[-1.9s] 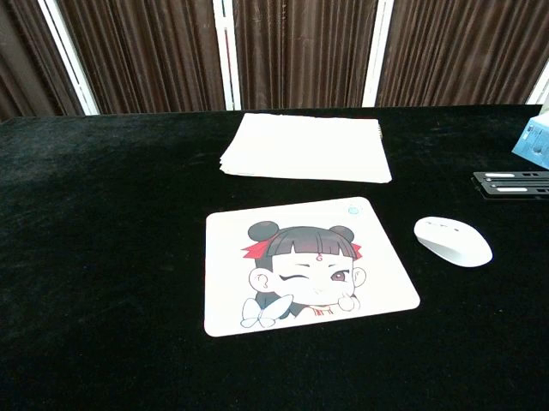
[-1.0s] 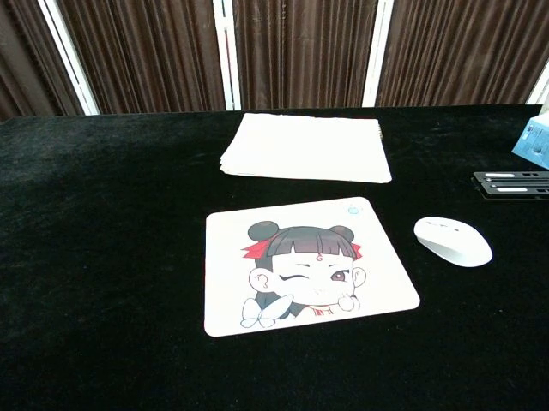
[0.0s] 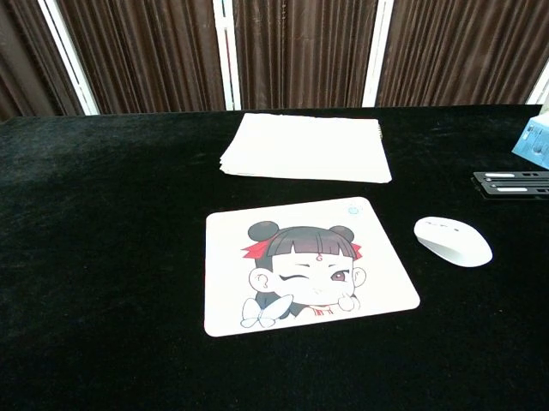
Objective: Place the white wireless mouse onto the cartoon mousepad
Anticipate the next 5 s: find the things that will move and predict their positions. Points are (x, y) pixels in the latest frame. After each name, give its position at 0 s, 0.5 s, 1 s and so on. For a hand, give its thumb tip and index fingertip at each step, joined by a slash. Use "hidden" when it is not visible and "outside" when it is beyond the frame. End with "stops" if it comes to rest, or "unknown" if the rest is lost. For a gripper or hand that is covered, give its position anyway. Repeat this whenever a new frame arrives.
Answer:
white wireless mouse: (453, 241) (453, 241) (453, 241) (453, 241) (453, 241) (456, 236) (443, 229) (413, 214) (376, 223) (346, 228) (332, 227)
right hand: outside (461, 245)/(432, 170) (415, 247)/(400, 181) (437, 241)/(428, 181) (448, 254)/(439, 197) (455, 258)/(450, 208) (443, 251)/(441, 206) (414, 240)/(410, 193) (377, 250)/(375, 200) (347, 256)/(346, 205) (333, 255)/(332, 204)

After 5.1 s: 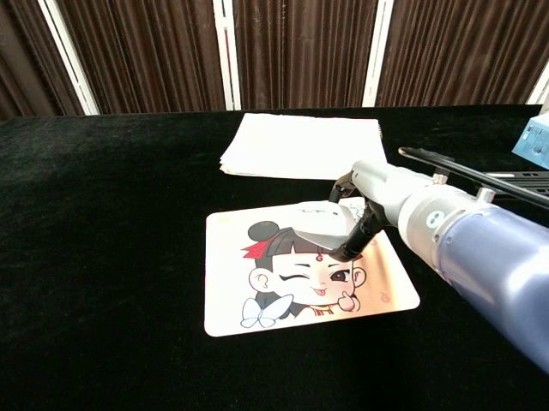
white wireless mouse: (330, 226) (309, 231) (314, 240) (309, 261) (307, 283) stops
left hand: outside outside outside outside outside outside outside (18, 196)/(43, 86) (112, 220)/(182, 114) (210, 264)/(270, 166) (273, 291)/(325, 194)
right hand: (330, 254)/(331, 204) (310, 260)/(313, 209) (314, 267)/(317, 218) (311, 293)/(311, 239) (313, 285)/(309, 205) (407, 218)/(384, 136) (506, 200)/(478, 98) (520, 181)/(500, 65) (519, 157)/(512, 32) (522, 145)/(520, 15) (523, 140)/(523, 10)

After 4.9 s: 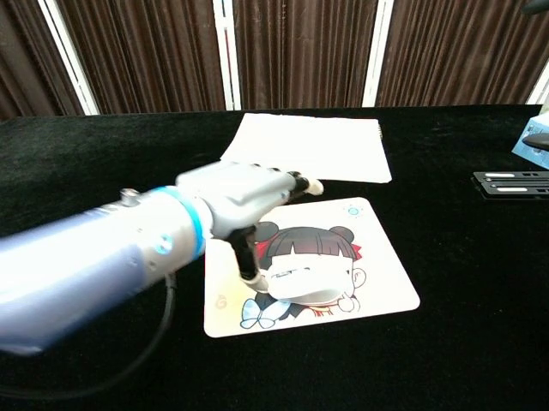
white wireless mouse: (307, 283) (307, 283) (307, 282) (309, 265) (308, 257) (309, 251) (312, 248) (317, 246) stops
left hand: (267, 288)/(321, 190) (297, 307)/(343, 211) (305, 305)/(347, 212) (300, 286)/(345, 197) (287, 273)/(331, 185) (281, 256)/(321, 174) (281, 246)/(317, 168) (287, 238)/(320, 161) (285, 222)/(318, 141) (192, 177)/(235, 82) (63, 153)/(112, 39)
right hand: (523, 140)/(523, 9) (523, 140)/(524, 10) (521, 147)/(518, 17) (519, 151)/(515, 21) (518, 152)/(512, 22) (517, 151)/(511, 24) (517, 150)/(510, 26) (517, 150)/(510, 29) (522, 149)/(516, 31) (529, 155)/(517, 41) (545, 174)/(518, 67)

